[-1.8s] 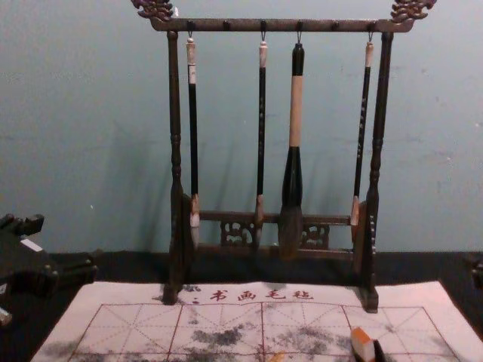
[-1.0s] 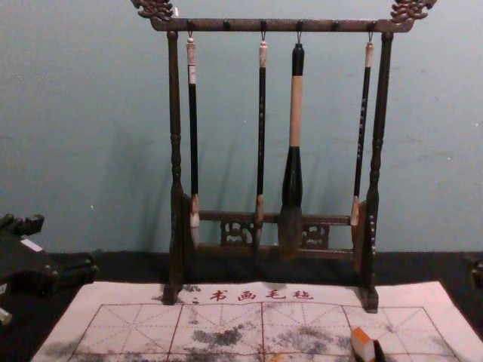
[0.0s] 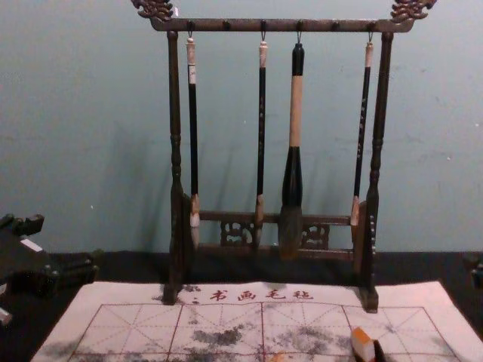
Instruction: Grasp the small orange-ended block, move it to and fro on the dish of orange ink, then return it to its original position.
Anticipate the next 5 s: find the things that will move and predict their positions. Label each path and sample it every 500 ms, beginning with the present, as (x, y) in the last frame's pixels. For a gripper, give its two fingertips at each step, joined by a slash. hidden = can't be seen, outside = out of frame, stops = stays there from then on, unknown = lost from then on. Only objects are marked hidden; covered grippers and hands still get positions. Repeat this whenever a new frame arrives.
small orange-ended block (ink stick): (365, 353) (365, 353) (365, 353) (365, 353) (365, 353) (365, 353) (365, 353) (365, 353) (365, 353) (365, 352) (367, 341)
right gripper: (474, 273)/(481, 230) (476, 291)/(481, 246) (442, 336)/(470, 316) (404, 360)/(452, 340) (367, 360)/(420, 320) (333, 360)/(388, 310) (330, 360)/(383, 310) (336, 355)/(377, 315) (348, 346)/(369, 324) (355, 343)/(368, 328) (358, 330)/(371, 316)

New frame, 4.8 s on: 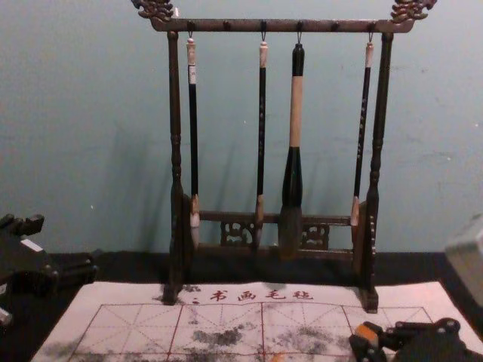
small orange-ended block (ink stick): (365, 352) (370, 324) (374, 297) (326, 308) (276, 326) (271, 334) (265, 343) (265, 347) (269, 348) (275, 350) (281, 357)
right gripper: (355, 343)/(368, 328) (363, 310)/(377, 298) (372, 277)/(386, 267) (325, 288)/(339, 278) (274, 308)/(288, 297) (267, 318)/(281, 306) (259, 327)/(274, 315) (259, 332)/(273, 319) (263, 333)/(277, 321) (269, 335)/(284, 322) (276, 348)/(291, 333)

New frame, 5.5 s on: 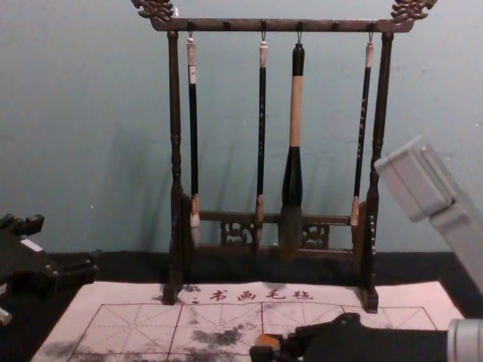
small orange-ended block (ink stick): (266, 360) (250, 359) (248, 353) (263, 347) (277, 351) (282, 357) (271, 360) (251, 360) (254, 354) (269, 349) (283, 353)
right gripper: (258, 355)/(273, 341) (242, 350)/(257, 336) (241, 340)/(256, 326) (257, 332)/(271, 319) (271, 337)/(285, 324) (276, 347)/(290, 333) (264, 354)/(278, 339) (243, 357)/(258, 342) (247, 342)/(262, 328) (263, 336)/(278, 322) (277, 341)/(292, 327)

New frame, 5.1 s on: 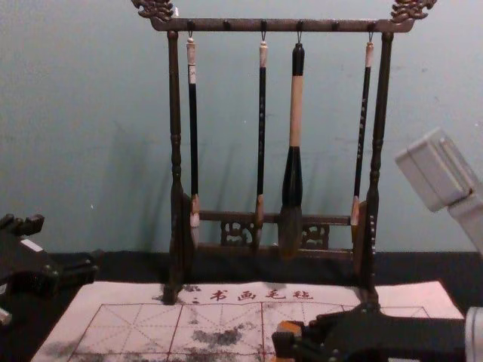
small orange-ended block (ink stick): (285, 354) (275, 360) (256, 360) (251, 356) (263, 351) (273, 340) (301, 295) (361, 270) (399, 299) (388, 309) (381, 313)
right gripper: (280, 342)/(294, 329) (269, 355)/(284, 341) (248, 360)/(263, 345) (244, 345)/(259, 330) (257, 337)/(272, 324) (267, 324)/(282, 311) (300, 270)/(313, 261) (361, 244)/(374, 237) (398, 274)/(411, 266) (388, 285)/(400, 276) (380, 289)/(393, 280)

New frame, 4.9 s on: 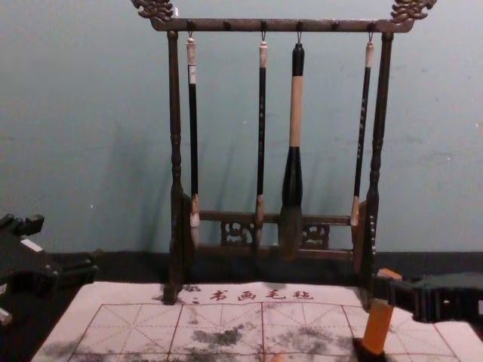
small orange-ended block (ink stick): (381, 311) (382, 316) (383, 319) (382, 325) (380, 333) (378, 340) (376, 343) (375, 343) (369, 342) (364, 340) (363, 340)
right gripper: (380, 287)/(393, 278) (380, 292)/(393, 283) (382, 295)/(395, 286) (380, 302)/(393, 293) (377, 312)/(390, 302) (374, 321)/(388, 311) (373, 324)/(386, 314) (370, 321)/(388, 311) (359, 310)/(394, 298) (347, 299)/(400, 285) (365, 303)/(424, 289)

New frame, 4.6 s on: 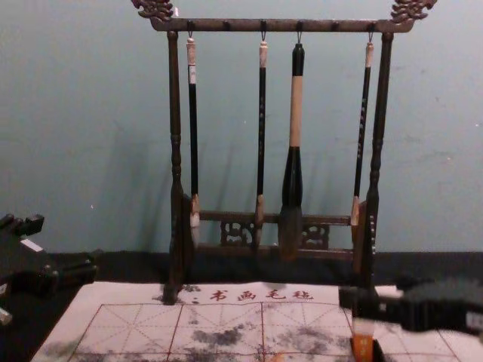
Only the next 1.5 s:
right gripper: (345, 297)/(402, 283) (370, 305)/(430, 290) (396, 313)/(458, 297) (411, 318)/(475, 302)

